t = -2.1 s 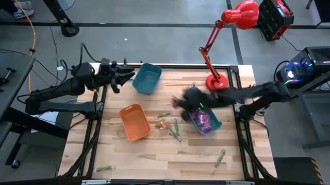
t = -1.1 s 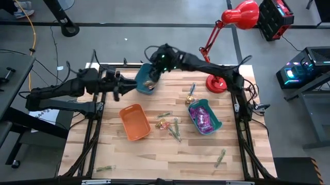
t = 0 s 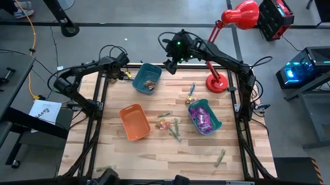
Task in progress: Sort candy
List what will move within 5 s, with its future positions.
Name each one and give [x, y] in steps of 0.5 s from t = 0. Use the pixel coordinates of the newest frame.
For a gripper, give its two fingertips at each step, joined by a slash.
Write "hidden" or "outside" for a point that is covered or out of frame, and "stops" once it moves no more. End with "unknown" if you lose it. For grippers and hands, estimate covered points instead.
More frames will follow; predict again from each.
blue plastic bin: [147, 79] [147, 79] [147, 79] [147, 79] [147, 79] [147, 79] [145, 80] [142, 81] stops
gold and red wrapped candy: [150, 85] [150, 85] [150, 85] [150, 85] [150, 85] [150, 85] [145, 85] [141, 85] stops
red wrapped candy: hidden hidden hidden hidden hidden hidden hidden hidden [131, 75] [140, 78] [145, 86]
robot's left gripper: [114, 78]/[118, 79] [112, 78]/[116, 76] [110, 81]/[113, 78] [114, 84]/[114, 83] [120, 81]/[120, 81] [120, 77]/[122, 76] [118, 79]/[123, 79] [119, 83]/[119, 83] [125, 70]/[125, 70] [142, 77]/[144, 78] [150, 73]/[153, 78]
robot's right gripper: [163, 64]/[166, 57] [170, 55]/[172, 49] [171, 52]/[174, 47] [169, 55]/[172, 50] [171, 54]/[174, 49] [170, 51]/[173, 46] [171, 54]/[173, 49] [171, 55]/[174, 50] [171, 55]/[174, 50] [171, 55]/[174, 50] [175, 79]/[175, 75]

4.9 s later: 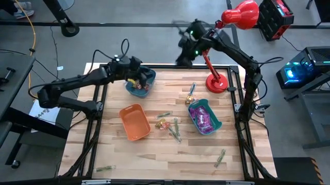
gold and red wrapped candy: [163, 124] [163, 124] [163, 124] hidden hidden [141, 101] hidden hidden hidden hidden hidden
robot's left gripper: [150, 70]/[153, 74] [146, 83]/[148, 89] [146, 84]/[147, 90] [148, 85]/[146, 91] [114, 65]/[107, 73] [118, 67]/[113, 75] [119, 67]/[116, 74] [119, 67]/[116, 73] stops
robot's right gripper: [174, 68]/[175, 64] [169, 114]/[168, 108] [165, 124]/[165, 117] [162, 128]/[163, 121] [152, 108]/[152, 106] [140, 80]/[143, 76] [147, 113]/[147, 107] [142, 106]/[143, 100] [140, 105]/[141, 99] [144, 106]/[144, 105] [139, 90]/[139, 90]

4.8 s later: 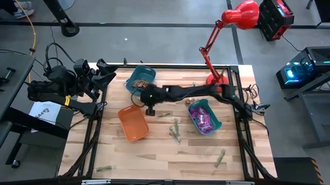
gold and red wrapped candy: hidden [138, 82] [139, 85] [141, 88] [141, 89] [141, 89] [141, 89] [141, 89] [141, 89] [142, 90] [147, 91]
gold wrapped candy: [190, 100] [190, 100] [191, 100] [192, 100] [193, 100] hidden hidden [145, 79] [145, 80] [146, 80] [149, 81]
robot's left gripper: [118, 66]/[115, 73] [119, 65]/[116, 72] [119, 65]/[116, 72] [121, 67]/[118, 74] [121, 67]/[118, 74] [120, 66]/[119, 73] [121, 66]/[119, 73] [134, 81]/[135, 87] [127, 77]/[128, 77] [126, 74]/[126, 74] [136, 79]/[136, 79]
robot's right gripper: [142, 101]/[142, 101] [140, 80]/[140, 79] [151, 80]/[155, 74] [186, 98]/[190, 92] [189, 103]/[191, 99] [151, 76]/[151, 76] [141, 67]/[145, 64] [148, 67]/[153, 62] [165, 60]/[169, 56] [171, 69]/[172, 69] [191, 70]/[191, 70]

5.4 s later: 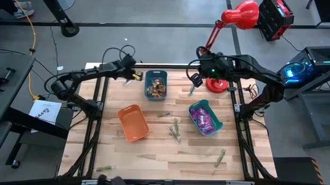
blue candy stick: [127, 82] [127, 82] [127, 82] hidden hidden hidden hidden [151, 89] stops
robot's left gripper: [135, 76]/[135, 76] [127, 75]/[128, 76] [125, 80]/[131, 82] [129, 84]/[130, 84] [138, 75]/[138, 75] [151, 81]/[153, 81] [158, 87]/[161, 88] [145, 80]/[144, 82] [142, 80]/[142, 82] [140, 77]/[139, 79] [127, 70]/[124, 72]
robot's right gripper: [196, 67]/[196, 67] [194, 72]/[194, 72] [194, 72]/[194, 72] [194, 72]/[194, 72] [192, 70]/[192, 70] [191, 71]/[191, 71] [181, 89]/[181, 89] [174, 125]/[176, 122] [174, 125]/[178, 121] [175, 123]/[176, 122] [160, 97]/[160, 97]

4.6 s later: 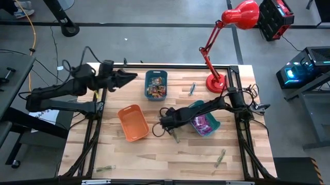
robot's left gripper: [137, 74]/[136, 76] [125, 69]/[123, 72] [135, 88]/[136, 91] [125, 92]/[128, 94] [124, 90]/[127, 91] [124, 90]/[127, 92] [125, 87]/[128, 89] [129, 85]/[131, 87] [129, 86]/[132, 88] [130, 87]/[132, 88] [128, 85]/[130, 86]
robot's right gripper: [175, 120]/[175, 120] [156, 93]/[156, 93] [152, 89]/[152, 89] [133, 113]/[133, 113] [129, 120]/[130, 115] [150, 86]/[152, 80] [158, 81]/[160, 76] [157, 84]/[157, 79] [158, 83]/[158, 79] [160, 82]/[160, 82] [157, 77]/[157, 77]

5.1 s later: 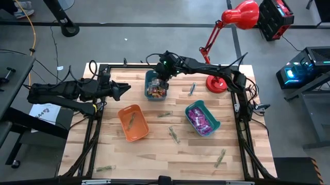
blue candy stick: [151, 89] [151, 89] [152, 90] [152, 90] [152, 90] [152, 90] [152, 90] [152, 90] hidden hidden [135, 126]
robot's right gripper: [157, 78]/[157, 78] [152, 83]/[155, 80] [155, 87]/[159, 84] [156, 78]/[156, 78] [149, 84]/[149, 84] [155, 88]/[157, 86] [156, 95]/[160, 92] [157, 83]/[157, 83] [143, 118]/[143, 118] [132, 124]/[134, 121] [153, 118]/[155, 112]

